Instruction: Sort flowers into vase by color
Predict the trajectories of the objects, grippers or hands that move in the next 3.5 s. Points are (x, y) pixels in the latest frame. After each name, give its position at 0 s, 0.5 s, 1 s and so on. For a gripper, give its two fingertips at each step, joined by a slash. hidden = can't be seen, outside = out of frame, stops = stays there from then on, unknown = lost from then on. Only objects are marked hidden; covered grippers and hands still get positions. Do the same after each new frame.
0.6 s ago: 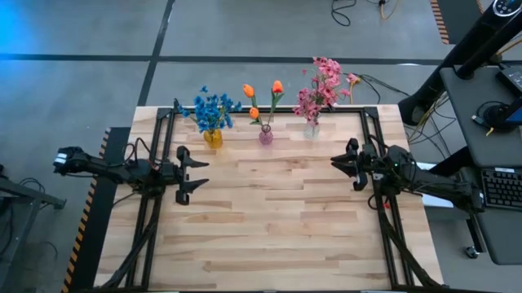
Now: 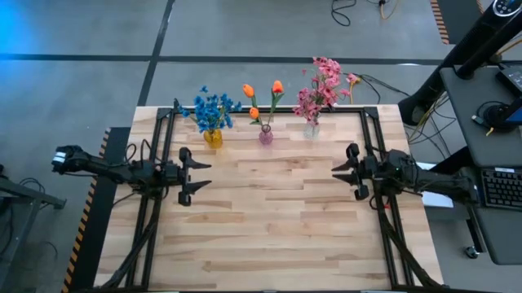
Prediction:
robot's left gripper: (211, 168)/(211, 181) (213, 169)/(213, 182) (214, 170)/(215, 184) (216, 172)/(216, 185) (217, 173)/(217, 186) (218, 174)/(218, 187) stops

